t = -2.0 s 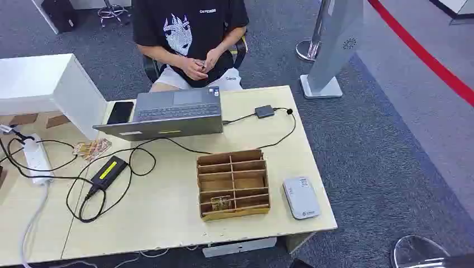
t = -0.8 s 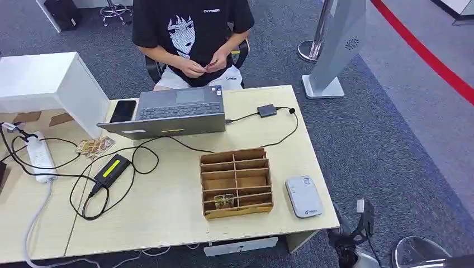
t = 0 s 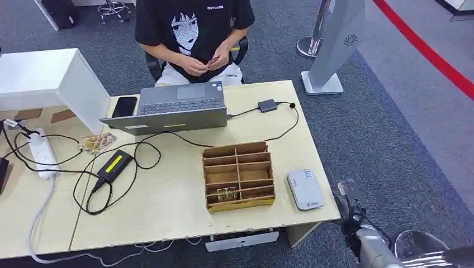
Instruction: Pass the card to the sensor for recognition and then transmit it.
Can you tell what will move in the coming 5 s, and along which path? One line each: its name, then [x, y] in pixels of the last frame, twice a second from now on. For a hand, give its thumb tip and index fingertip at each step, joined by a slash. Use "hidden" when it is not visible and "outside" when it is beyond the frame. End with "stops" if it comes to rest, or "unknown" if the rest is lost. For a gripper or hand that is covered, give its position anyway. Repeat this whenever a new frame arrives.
yellow printed card: [212, 62] [212, 60] [211, 59] [212, 58] [211, 56] [211, 39] [223, 96] [224, 97] [225, 97] [248, 117] [284, 149]
small stack of yellow cards: [214, 62] [214, 60] [213, 59] [219, 56] [230, 51] hidden hidden hidden [201, 67] [198, 61] [195, 50]
robot hand: [326, 220]/[333, 192] [321, 227]/[333, 195] [348, 230]/[359, 192] [333, 179]/[348, 147] [276, 127]/[302, 76] [231, 91]/[226, 36] [224, 104]/[213, 67] [227, 103]/[220, 78] [229, 102]/[227, 89] [250, 122]/[250, 113] [285, 156]/[283, 143]
human hand on the left: [207, 66]/[207, 71] [207, 65]/[207, 70] [207, 65]/[207, 70] [206, 62]/[206, 67] [204, 53]/[203, 58] [200, 39]/[201, 34] [213, 89]/[216, 85] [207, 79]/[211, 81] [202, 68]/[205, 77] [196, 59]/[199, 65] [189, 51]/[192, 49]
human hand on the right: [213, 58]/[209, 67] [214, 56]/[208, 66] [213, 56]/[207, 65] [216, 54]/[211, 64] [220, 50]/[217, 61] [213, 63]/[211, 70] [217, 58]/[217, 66] [211, 60]/[211, 69] [205, 62]/[205, 71] [199, 56]/[198, 65] [192, 45]/[190, 53]

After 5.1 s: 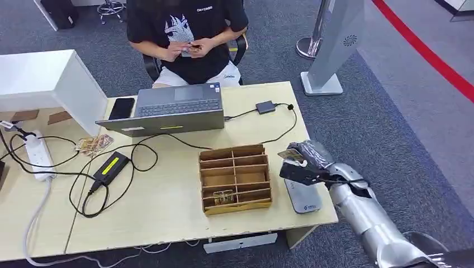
yellow printed card: [291, 155] [313, 164] [327, 168] [335, 174] [334, 175] [332, 176] [312, 162] [261, 126] [211, 89] [185, 69] [203, 49]
small stack of yellow cards: [194, 47] [196, 43] [196, 39] [196, 42] [196, 49] [197, 57] [199, 63] [203, 66] [207, 69] [208, 66] [206, 51]
robot hand: [292, 163]/[290, 150] [313, 171]/[313, 158] [328, 176]/[327, 161] [335, 180]/[333, 166] [334, 181]/[333, 168] [333, 183]/[332, 170] [312, 169]/[312, 157] [261, 133]/[261, 120] [210, 96]/[211, 84] [185, 88]/[190, 66] [203, 87]/[215, 29]
human hand on the left: [188, 50]/[191, 45] [185, 48]/[191, 42] [186, 45]/[191, 39] [186, 46]/[191, 41] [183, 49]/[186, 47] [181, 52]/[182, 54] [182, 57]/[181, 62] [187, 66]/[186, 72] [193, 74]/[192, 82] [183, 61]/[186, 71] [195, 43]/[202, 48]
human hand on the right: [190, 43]/[188, 50] [191, 40]/[190, 47] [192, 36]/[190, 43] [192, 38]/[190, 45] [192, 46]/[192, 53] [192, 53]/[194, 61] [194, 59]/[197, 66] [199, 63]/[201, 69] [203, 66]/[206, 72] [202, 62]/[205, 69] [200, 43]/[199, 53]

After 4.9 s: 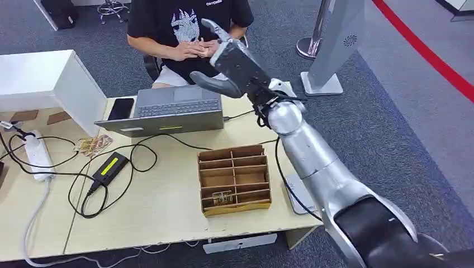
yellow printed card: [204, 50] [201, 45] [201, 50] [200, 55] [209, 69] [220, 87] [235, 127] [255, 203] stops
small stack of yellow cards: [207, 52] [202, 46] [202, 51] [202, 55] [215, 67] [231, 80] [242, 89] [242, 90] [242, 90] [242, 91] [230, 61]
robot hand: [192, 75]/[203, 21] [247, 137]/[264, 63] [260, 168]/[277, 107] [274, 199]/[289, 150] [275, 204]/[291, 158] [273, 202]/[290, 157] [272, 201]/[290, 156] [272, 201]/[290, 155] [271, 201]/[290, 155] [273, 200]/[282, 157] [279, 210]/[268, 175]
human hand on the left: [199, 45]/[206, 50] [178, 36]/[186, 40] [184, 41]/[190, 46] [191, 46]/[194, 53] [200, 64]/[203, 66] [210, 84]/[213, 81] [227, 128]/[231, 122] [254, 206]/[264, 202] [225, 200]/[229, 206] [201, 126]/[198, 144] [197, 52]/[199, 59]
human hand on the right: [201, 44]/[199, 53] [198, 41]/[196, 50] [199, 47]/[196, 54] [200, 52]/[196, 58] [212, 64]/[212, 72] [228, 78]/[232, 88] [237, 88]/[243, 98] [237, 90]/[243, 99] [237, 90]/[243, 99] [237, 91]/[243, 100] [225, 55]/[227, 67]

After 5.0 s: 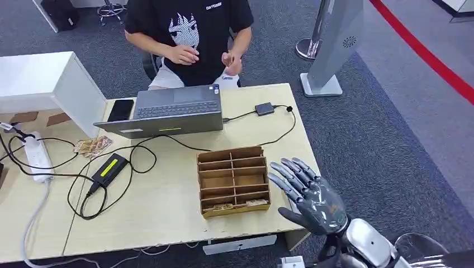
small stack of yellow cards: [230, 61] hidden hidden hidden [201, 65] stops
robot hand: [279, 210]/[268, 175] [261, 235]/[240, 204] [254, 240]/[230, 212] [253, 228]/[229, 200] [261, 218]/[240, 188] [263, 213]/[243, 181] [262, 213]/[243, 180] [262, 214]/[241, 183] [262, 210]/[247, 186] [263, 203]/[254, 189] [263, 199]/[258, 190]
human hand on the left: [197, 52]/[199, 59] [201, 60]/[203, 72] [202, 61]/[204, 73] [203, 62]/[204, 75] [201, 62]/[204, 75] stops
human hand on the right: [225, 55]/[227, 67] [204, 62]/[200, 71] [206, 64]/[201, 73] stops

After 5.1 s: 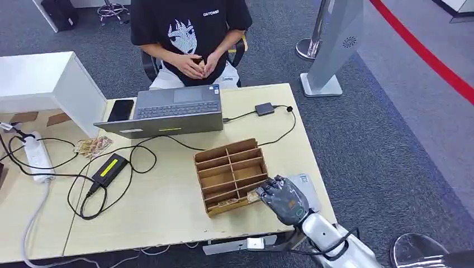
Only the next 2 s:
yellow printed card: [257, 195] [255, 163] [232, 112] [201, 99] [209, 73]
small stack of yellow cards: [203, 67] [207, 71] hidden [217, 73] [213, 71]
robot hand: [263, 199]/[258, 190] [267, 171]/[263, 161] [241, 111]/[238, 103] [208, 107]/[200, 93] [214, 138]/[210, 89]
human hand on the left: [201, 57]/[203, 73] [199, 50]/[201, 47] [223, 89]/[207, 123] [194, 97]/[196, 105] [205, 75]/[204, 87]
human hand on the right: [207, 67]/[203, 76] [213, 70]/[207, 78] [222, 73]/[220, 81] [221, 70]/[213, 75] [217, 66]/[211, 74]

